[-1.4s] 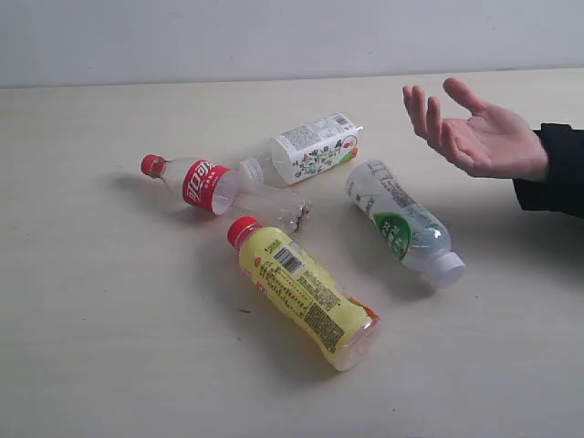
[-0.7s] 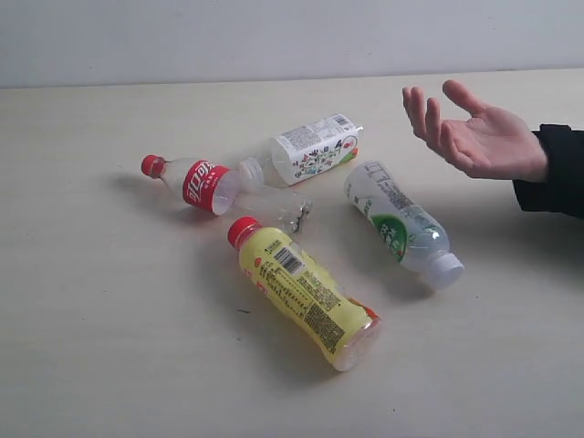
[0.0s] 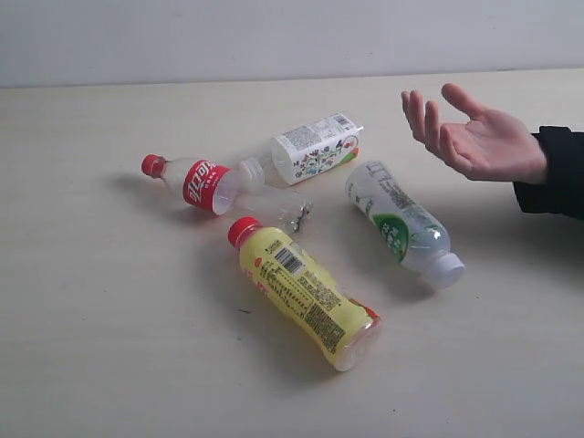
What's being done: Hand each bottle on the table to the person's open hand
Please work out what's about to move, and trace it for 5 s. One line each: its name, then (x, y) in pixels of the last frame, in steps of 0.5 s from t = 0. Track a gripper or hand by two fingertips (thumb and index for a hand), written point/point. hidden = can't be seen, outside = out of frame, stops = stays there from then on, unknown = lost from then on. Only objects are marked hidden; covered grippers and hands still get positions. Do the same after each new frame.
yellow bottle with red cap: (306, 294) (306, 294) (306, 294) (306, 294) (306, 294) (306, 294) (308, 292) (353, 227) (397, 163) (446, 110) (512, 103)
person's hand: (445, 88)/(404, 93) (445, 90)/(403, 96) (444, 93)/(401, 99) (443, 96)/(400, 102) (441, 100)/(394, 119) (438, 109)/(390, 126) (438, 109)/(390, 126) (438, 109)/(389, 124) (437, 108)/(388, 121) stops
robot's right gripper: outside outside (526, 49)/(526, 49) (372, 229)/(377, 223) (307, 288)/(341, 250) (283, 291)/(327, 244) (288, 315)/(330, 269) (301, 331)/(336, 292) (316, 271)/(361, 229) (410, 126)/(475, 84) (483, 113)/(553, 95)

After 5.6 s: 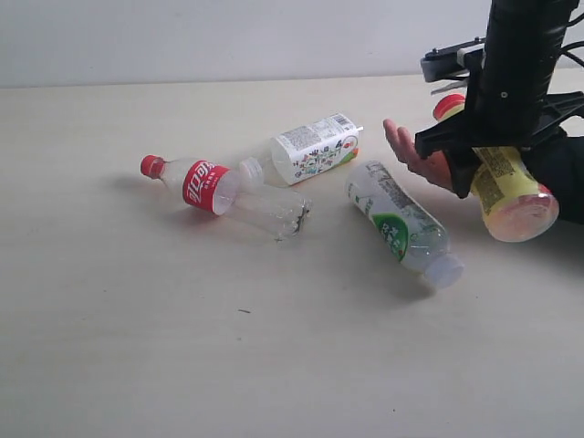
yellow bottle with red cap: (495, 169) (480, 140) (473, 153) (469, 158) (466, 158) (464, 157) (462, 156) (464, 150) hidden hidden hidden
person's hand: (436, 109)/(386, 121) (443, 106)/(396, 119) (443, 112)/(393, 128) (443, 116)/(391, 133) (443, 116)/(389, 133) (445, 114)/(394, 128) (448, 109)/(402, 120) (454, 88)/(405, 110) outside outside outside
robot's right gripper: (460, 192)/(517, 178) (443, 163)/(498, 150) (436, 180)/(488, 168) (435, 180)/(488, 167) (431, 181)/(493, 166) (437, 163)/(501, 146) (458, 83)/(531, 66) (582, 88)/outside outside stops

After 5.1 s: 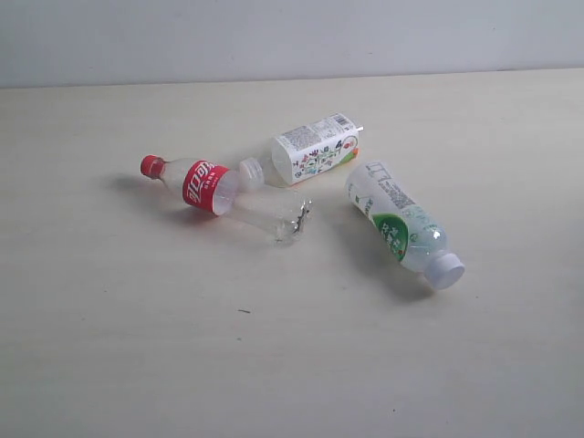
clear cola bottle with red label: (230, 195) (230, 195) (230, 195) (230, 195) (230, 195) (230, 195) (230, 195) (227, 197) (223, 198) (226, 203) (193, 120)
person's hand: outside outside outside (439, 85)/(381, 120) (432, 98)/(375, 130) (427, 109)/(376, 133) (428, 115)/(388, 130) (431, 115)/(390, 126) (434, 113)/(388, 123) stops
robot's right gripper: outside outside outside outside outside (284, 143)/(316, 103) (253, 215)/(274, 168) (250, 230)/(270, 184) (254, 248)/(272, 204) (260, 251)/(276, 213) (223, 185)/(254, 147)

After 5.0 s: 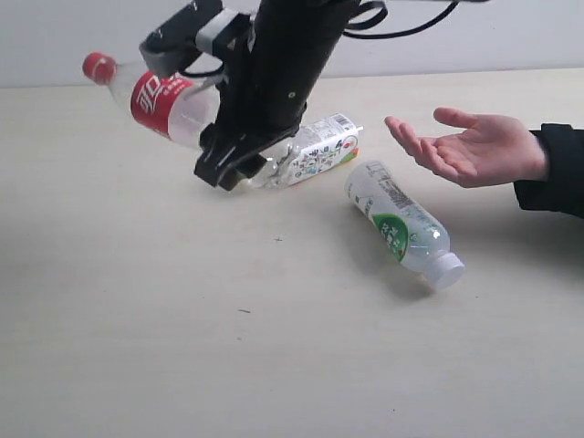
clear cola bottle with red label: (193, 120) (411, 60) (485, 130) (472, 140) (471, 138) (472, 139) (474, 144) (469, 149) (466, 146) (471, 143) (479, 132)
person's hand: (436, 113)/(388, 120) (436, 113)/(387, 120) (436, 112)/(387, 119) (436, 114)/(387, 120) (443, 112)/(398, 122) (453, 109)/(410, 122) (456, 110)/(409, 121) (458, 110)/(406, 123) (460, 107)/(406, 119) (465, 104)/(410, 112) (473, 100)/(418, 99)
robot's right gripper: (223, 185)/(254, 147) (395, 128)/(449, 100) (460, 184)/(517, 170) (446, 193)/(500, 179) (443, 186)/(495, 171) (450, 194)/(502, 179) (453, 198)/(506, 183) (448, 202)/(514, 183) (444, 182)/(510, 162) (457, 105)/(531, 84) outside

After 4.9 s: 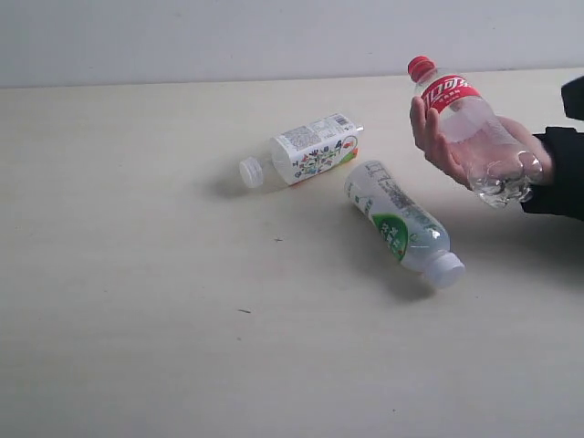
clear cola bottle with red label: (477, 134) (485, 124) hidden hidden hidden hidden hidden hidden hidden hidden hidden
person's hand: (471, 102)/(417, 99) (481, 93)/(423, 99) (562, 1)/(523, 13) outside outside outside outside outside outside outside outside
robot's right gripper: (565, 101)/outside outside outside outside outside outside outside outside outside outside outside

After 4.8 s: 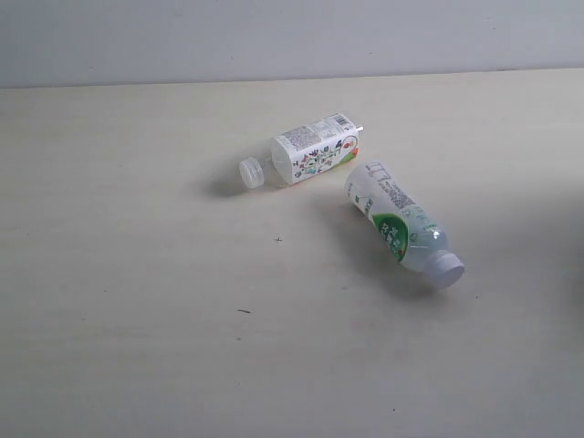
person's hand: outside (582, 0)/(554, 3) (538, 0)/(466, 1) (464, 56)/(399, 87) (457, 65)/(393, 96) (453, 70)/(391, 99) (451, 75)/(390, 103) (448, 88)/(386, 112) (447, 94)/(387, 113) (443, 93)/(386, 112) (440, 92)/(386, 112)
robot's right gripper: outside outside outside outside outside (572, 197)/(577, 194) (477, 206)/(482, 204) (424, 268)/(469, 246) (386, 252)/(451, 220) (368, 240)/(431, 214) (377, 241)/(435, 214)

